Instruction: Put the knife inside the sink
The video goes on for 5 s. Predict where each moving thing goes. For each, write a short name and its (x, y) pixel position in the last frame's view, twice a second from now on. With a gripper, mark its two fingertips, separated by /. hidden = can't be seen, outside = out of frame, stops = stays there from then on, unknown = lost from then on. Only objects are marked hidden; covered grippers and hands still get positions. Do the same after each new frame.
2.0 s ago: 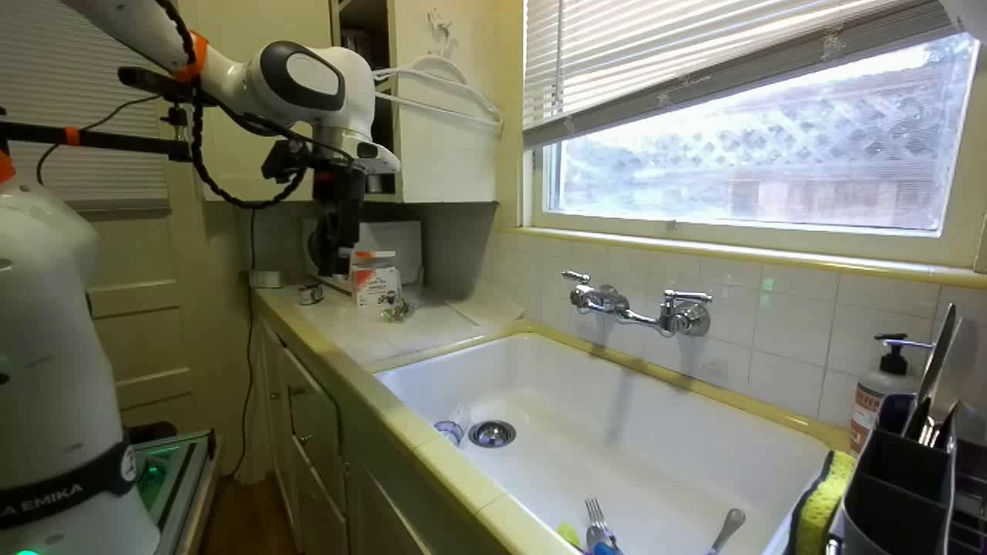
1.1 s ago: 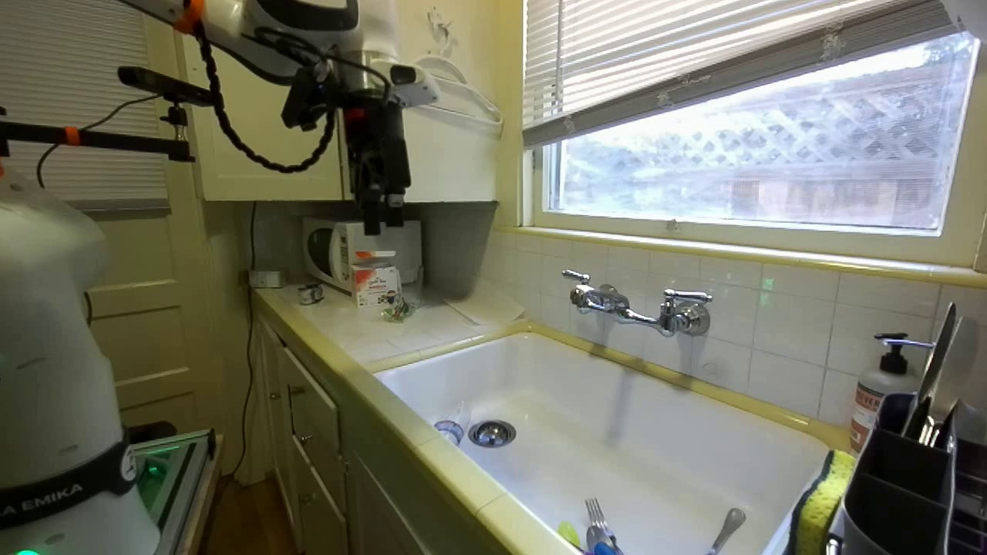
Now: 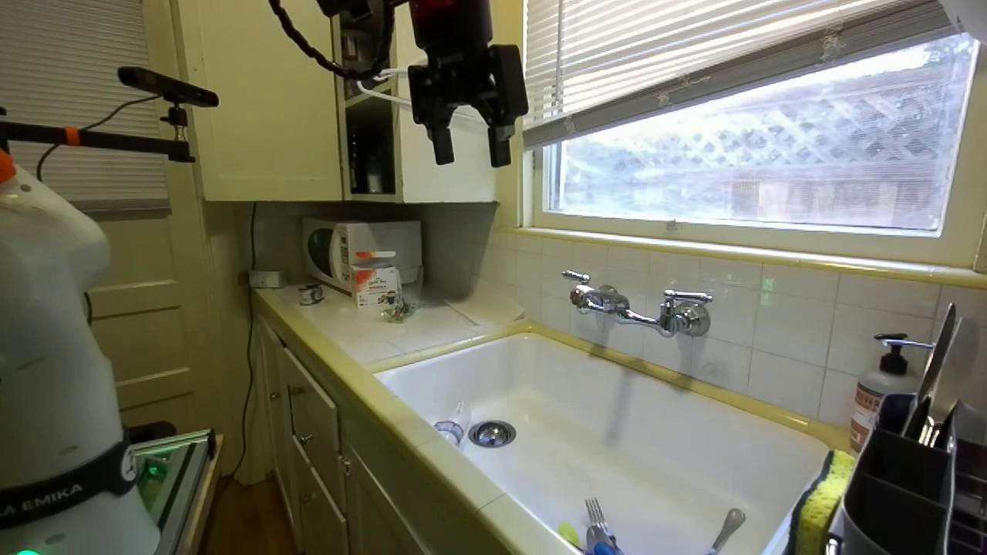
gripper: (496, 166)/(444, 165) (552, 146)/(490, 156) (774, 110)/(665, 139) (935, 203)/(795, 207) outside/(844, 281) (975, 329)/(842, 315) (966, 400)/(843, 370) outside/(872, 385) outside/(887, 369) (975, 409)/(929, 395) (961, 402)/(933, 395)

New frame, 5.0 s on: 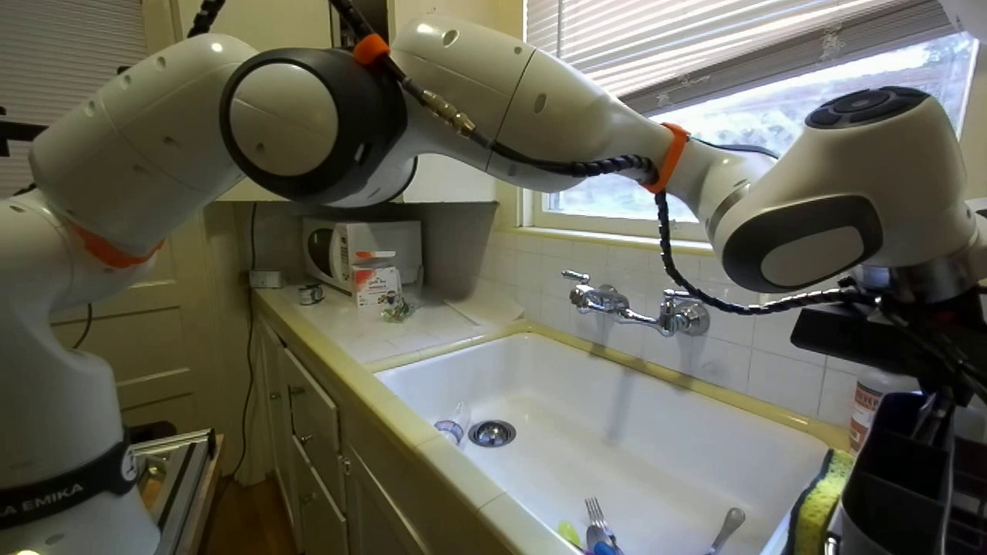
silver table knife: (933, 388) (909, 385) (910, 384) (910, 384) (910, 384) (910, 384) (910, 384) (915, 386) (901, 390) (882, 393) (829, 336)
gripper: (961, 402)/(933, 395) (916, 387)/(887, 382) (866, 388)/(853, 385) (854, 374)/(834, 370) (942, 362)/(845, 353) outside/(865, 371) (985, 379)/(880, 361) (957, 387)/(916, 379) (930, 375)/(925, 374) (890, 354)/(886, 354) (834, 287)/(831, 288)

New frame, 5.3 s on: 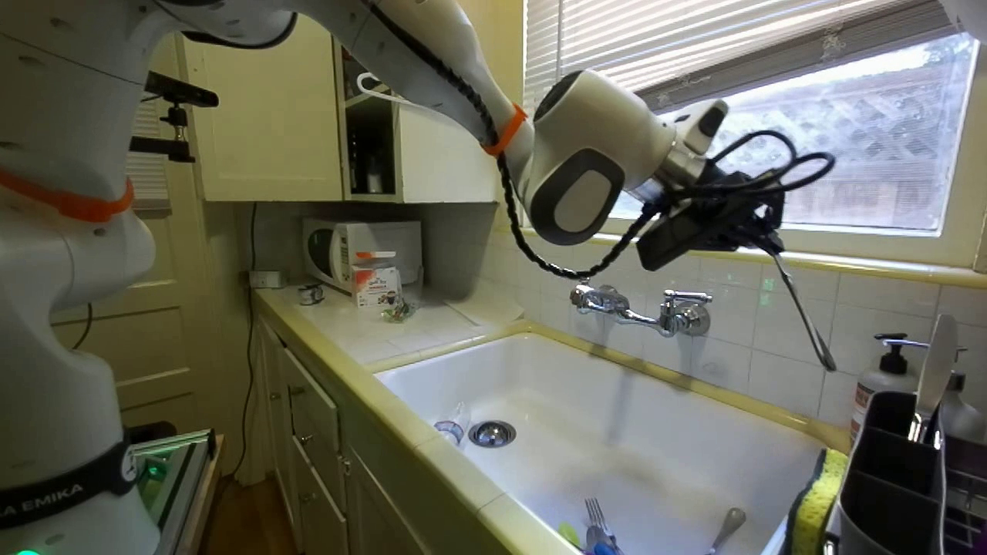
silver table knife: (799, 304) (748, 347) (713, 393) (690, 441) (668, 489) (668, 495) (639, 507) (629, 510) stops
gripper: (773, 248)/(770, 249) (695, 239)/(693, 240) (724, 401)/(721, 401) (678, 451)/(675, 450) (689, 457)/(687, 456) (696, 459)/(694, 458) (674, 476)/(672, 475) (643, 491)/(640, 488) (665, 494)/(638, 468) (690, 464)/(649, 428) (671, 452)/(632, 415)

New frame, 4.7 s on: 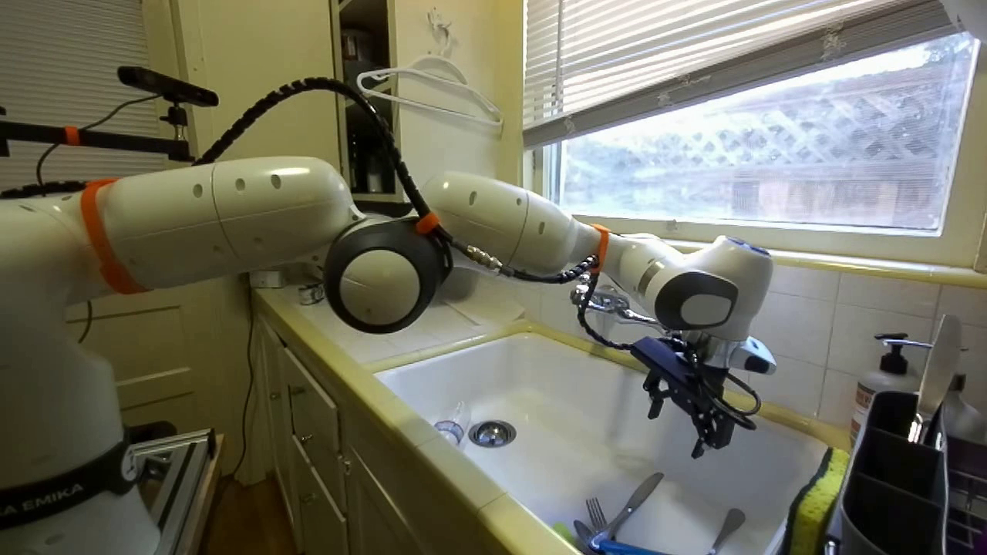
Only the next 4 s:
gripper: (693, 458)/(652, 422) (657, 453)/(619, 416) (654, 447)/(616, 412) (633, 440)/(596, 403) (629, 415)/(597, 380) (632, 408)/(602, 374) (647, 365)/(610, 343) (666, 313)/(632, 300) (682, 292)/(644, 281)

